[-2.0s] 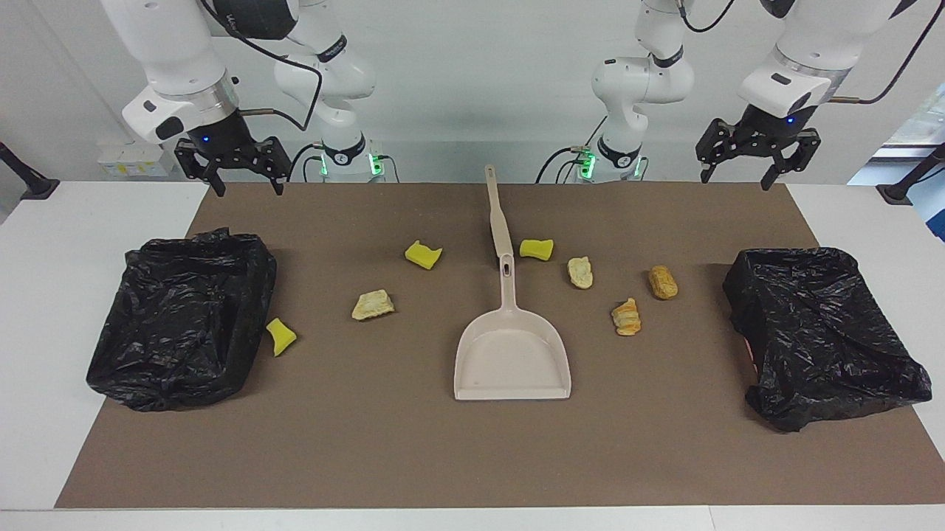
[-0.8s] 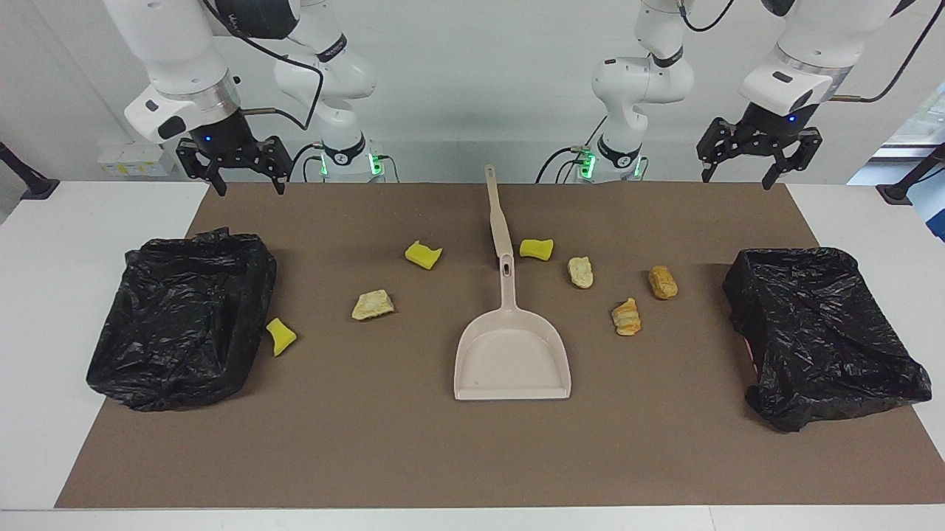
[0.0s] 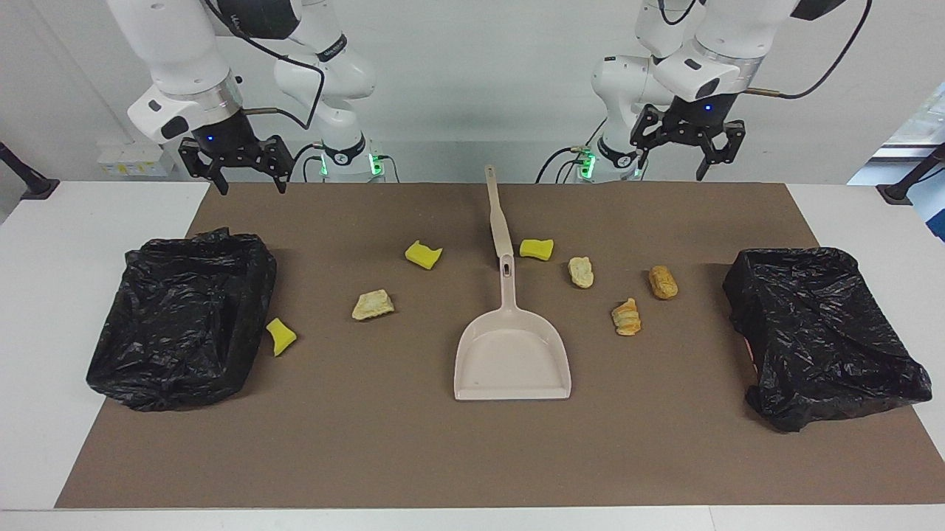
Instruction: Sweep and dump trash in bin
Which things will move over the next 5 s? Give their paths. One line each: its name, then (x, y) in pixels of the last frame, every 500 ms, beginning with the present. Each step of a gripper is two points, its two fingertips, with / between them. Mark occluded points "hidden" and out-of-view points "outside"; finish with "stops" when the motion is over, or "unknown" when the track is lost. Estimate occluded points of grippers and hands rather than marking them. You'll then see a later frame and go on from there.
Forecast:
beige hand brush: (498, 218) (498, 218) (498, 218) (498, 218) (498, 218) (498, 218) (498, 218) (498, 218) (498, 218) (516, 222) (575, 232)
yellow sponge block: (536, 249) (536, 249) (536, 249) (536, 249) (536, 249) (536, 249) (536, 249) (536, 249) (536, 249) (547, 248) (576, 246)
robot's left gripper: (644, 167)/(699, 177) (580, 157)/(627, 164) (517, 172)/(558, 174) (487, 182)/(524, 183) (477, 189)/(511, 189) (478, 193)/(508, 192) (481, 193)/(506, 192) (482, 192)/(501, 191) (490, 191)/(499, 191) (513, 184)/(522, 183) (560, 196)/(570, 195)
robot's right gripper: (227, 191)/(281, 190) (229, 191)/(282, 190) (251, 197)/(304, 194) (300, 228)/(350, 222) (368, 250)/(415, 247) (402, 259)/(447, 258) (412, 261)/(456, 260) (419, 263)/(464, 262) (455, 275)/(497, 274) (471, 283)/(511, 283) (475, 283)/(514, 283)

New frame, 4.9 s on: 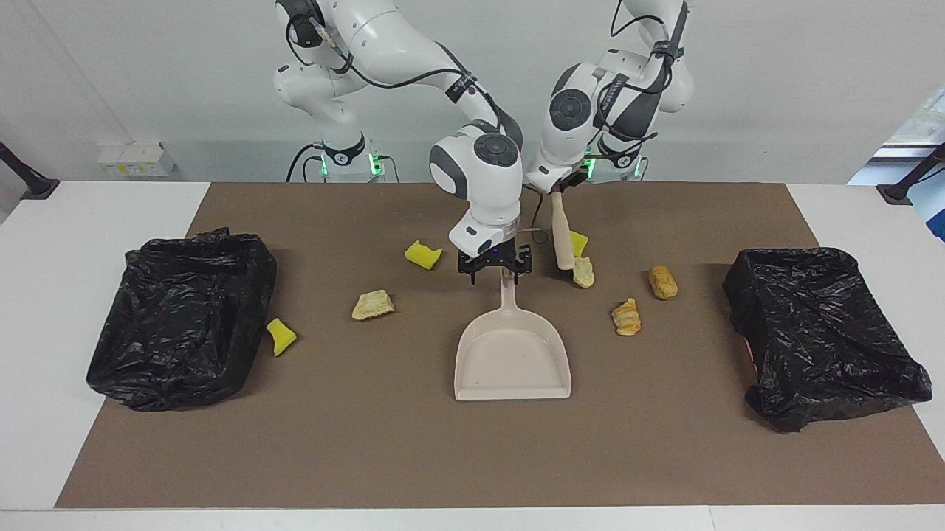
beige dustpan: (511, 348) (514, 348) (520, 347) (510, 341) (501, 316) (487, 299) (485, 289) (490, 286) stops
beige hand brush: (561, 230) (611, 237) (671, 250) (685, 259) (662, 273) (633, 273) (618, 271) (591, 270) (547, 257) (534, 244) (564, 228)
pale oval bread piece: (583, 271) (593, 277) (594, 277) (594, 277) (594, 277) (589, 277) (580, 275) (555, 269) (506, 272) (480, 276) (479, 272)
striped croissant piece: (626, 316) (626, 316) (626, 316) (626, 316) (626, 316) (611, 317) (597, 315) (571, 311) (523, 304) (498, 299) (499, 293)
golden brown bread roll: (663, 282) (663, 282) (663, 282) (663, 282) (642, 283) (612, 280) (599, 278) (572, 274) (527, 269) (508, 265) (508, 260)
robot's left gripper: (548, 191)/(557, 190) (597, 193)/(608, 192) (644, 205)/(655, 203) (665, 220)/(675, 218) (643, 237)/(653, 236) (617, 233)/(628, 234) (614, 233)/(624, 234) (574, 229)/(584, 231) (523, 213)/(532, 215) (529, 202)/(538, 200) (541, 193)/(548, 188)
robot's right gripper: (475, 282)/(514, 283) (480, 284)/(512, 283) (487, 288)/(500, 285) (466, 287)/(478, 281) (444, 272)/(452, 263) (425, 279)/(429, 267) (430, 283)/(431, 272) stops

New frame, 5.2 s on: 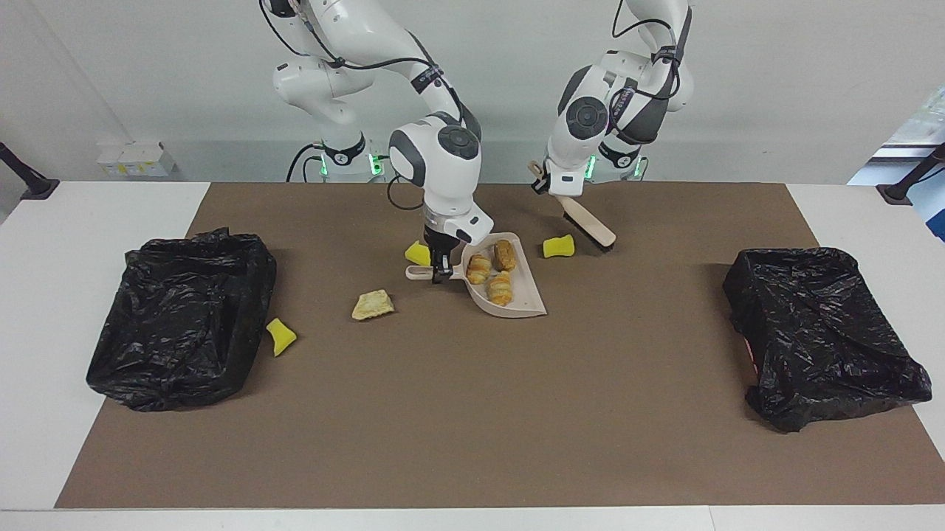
beige dustpan: (495, 276) (495, 274) (496, 271) (496, 273) (485, 280) (423, 278) (382, 278) (282, 278) (169, 271) (102, 265) (101, 264)
beige hand brush: (580, 217) (557, 231) (534, 244) (527, 249) (547, 233) (515, 207) (509, 204) stops
yellow sponge block: (558, 246) (542, 266) (526, 286) (520, 290) (511, 299) (451, 302) (408, 306) (299, 308) (184, 304) (143, 312) (154, 326)
pale oval bread piece: (478, 268) (478, 268) (478, 267) (478, 267) (470, 273) (414, 267) (374, 267) (276, 266) (173, 259) (157, 262) (212, 279)
striped croissant piece: (501, 288) (501, 286) (501, 285) (498, 285) (489, 292) (429, 292) (387, 294) (283, 292) (175, 284) (153, 289) (201, 310)
golden brown bread roll: (505, 255) (503, 253) (501, 251) (499, 251) (492, 259) (440, 253) (403, 254) (309, 254) (212, 253) (191, 259) (224, 261)
robot's left gripper: (544, 190)/(551, 183) (522, 207)/(529, 202) (494, 222)/(503, 219) (504, 213)/(513, 210) (528, 187)/(538, 186) (503, 173)/(512, 172) (493, 172)/(502, 171) (492, 172)/(501, 172) (486, 173)/(508, 173) (496, 191)/(533, 193) (569, 196)/(615, 200)
robot's right gripper: (437, 283)/(434, 273) (437, 281)/(435, 271) (437, 282)/(434, 272) (435, 282)/(433, 272) (414, 283)/(414, 272) (360, 278)/(361, 266) (245, 274)/(250, 261) (126, 257)/(135, 245) (16, 238)/(26, 225) outside/(0, 218) outside

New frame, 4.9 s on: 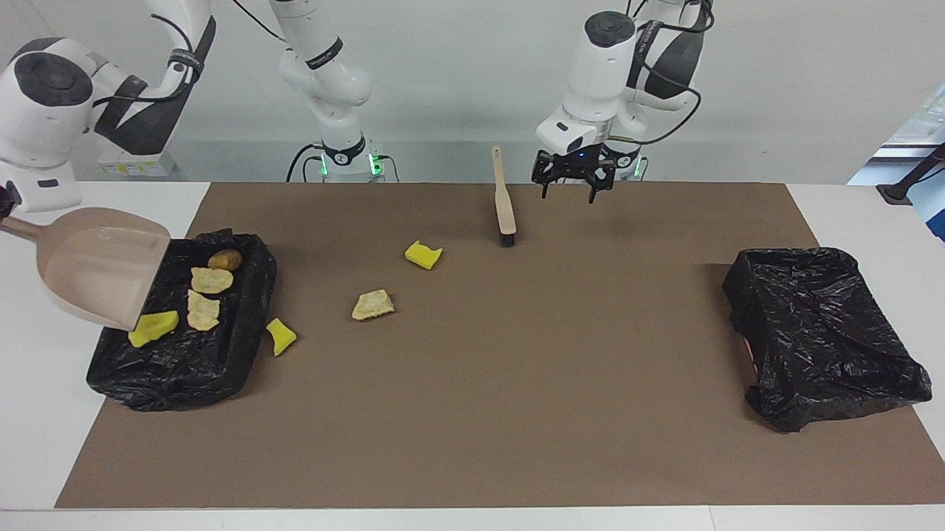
beige dustpan: (97, 264) (109, 265) (188, 288) (262, 307) (281, 314) (338, 322) (475, 336) (499, 341) stops
robot's left gripper: (546, 196)/(589, 200) (641, 183)/(692, 187) (679, 161)/(734, 167) (689, 164)/(744, 170) (695, 164)/(751, 171) (703, 165)/(758, 171) (703, 165)/(758, 171) (703, 164)/(758, 170) (670, 173)/(725, 181) (557, 222)/(604, 229) (488, 260)/(530, 265)
robot's right gripper: outside outside/(10, 215) (100, 245)/(115, 234) (213, 242)/(230, 235) (321, 252)/(337, 249) (432, 264)/(446, 262) (487, 279)/(500, 279) (475, 277)/(515, 276) (485, 231)/(524, 231) (492, 195)/(527, 194) (483, 182)/(514, 183)

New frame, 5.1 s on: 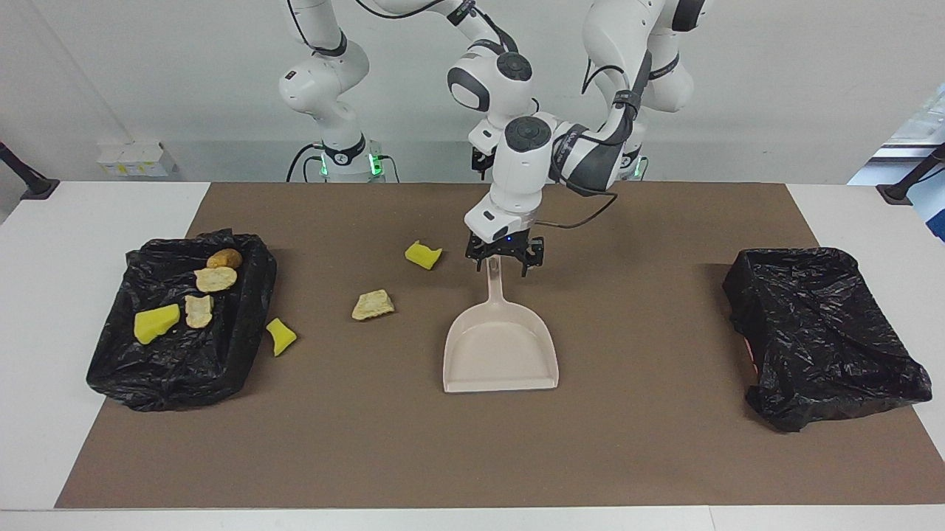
beige dustpan: (499, 341) (499, 341) (499, 341) (498, 344) (498, 332) (508, 303) (509, 276) (503, 247) (494, 243) (486, 239) (481, 236)
beige hand brush: (503, 201) (503, 201) (489, 202) (463, 212) (415, 242) (355, 269) (297, 298) (292, 315) (334, 297) (374, 277) (356, 299)
pale bread wedge: (374, 304) (374, 304) (374, 304) (374, 304) (374, 304) (374, 304) (374, 304) (374, 304) (392, 295) (412, 285) (416, 282)
small yellow sponge piece: (281, 336) (281, 336) (281, 336) (281, 336) (281, 336) (281, 336) (281, 336) (289, 335) (336, 326) (386, 317) (393, 312)
robot's left gripper: (481, 267)/(521, 272) (476, 282)/(516, 285) (484, 284)/(512, 286) (495, 291)/(509, 292) (528, 281)/(540, 287) (549, 258)/(557, 268) (555, 232)/(561, 242) (542, 211)/(548, 219) (530, 207)/(537, 215) (522, 204)/(528, 212) (519, 201)/(525, 209)
robot's right gripper: (484, 179)/(513, 180) (491, 178)/(504, 179) (488, 180)/(497, 181) (458, 189)/(468, 190) (424, 204)/(435, 205) (347, 236)/(359, 238) (273, 269)/(286, 271) (288, 279)/(300, 280) (361, 263)/(371, 261) (353, 239)/(364, 235) (328, 274)/(339, 269)

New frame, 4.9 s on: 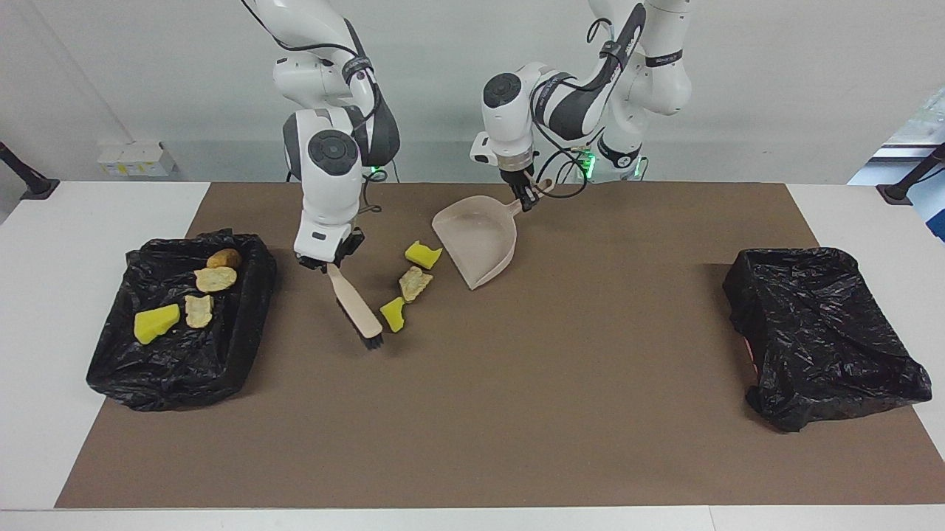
beige dustpan: (481, 236) (480, 235) (480, 235) (480, 235) (483, 236) (515, 247) (626, 265) (729, 282) (799, 291) (867, 297) (899, 292)
beige hand brush: (353, 299) (376, 294) (402, 268) (445, 241) (438, 235) (410, 236) (450, 233) (485, 232) (496, 236) stops
notched yellow sponge piece: (424, 255) (424, 252) (430, 234) (458, 219) (466, 218) (494, 226) (597, 241) (693, 255) (758, 264) (824, 270) (818, 280)
pale bread wedge: (415, 283) (419, 276) (434, 254) (480, 230) (491, 227) (523, 238) (633, 253) (736, 267) (804, 275) (870, 280) (845, 299)
small yellow sponge piece: (393, 314) (397, 300) (423, 275) (466, 246) (470, 243) (500, 255) (614, 273) (720, 289) (788, 296) (850, 303) (852, 324)
robot's left gripper: (519, 202)/(525, 210) (518, 201)/(524, 209) (518, 201)/(524, 209) (521, 203)/(526, 211) (531, 212)/(536, 221) (566, 221)/(571, 231) (667, 230)/(676, 240) (778, 236)/(791, 246) (905, 254)/(920, 265) outside outside
robot's right gripper: (324, 271)/(336, 267) (345, 267)/(354, 261) (397, 226)/(405, 221) (432, 205)/(440, 200) (385, 205)/(395, 200) (384, 202)/(395, 199) (432, 201)/(442, 200) (479, 202)/(489, 201) (488, 210)/(497, 210) (481, 210)/(506, 209) (440, 194)/(481, 190)

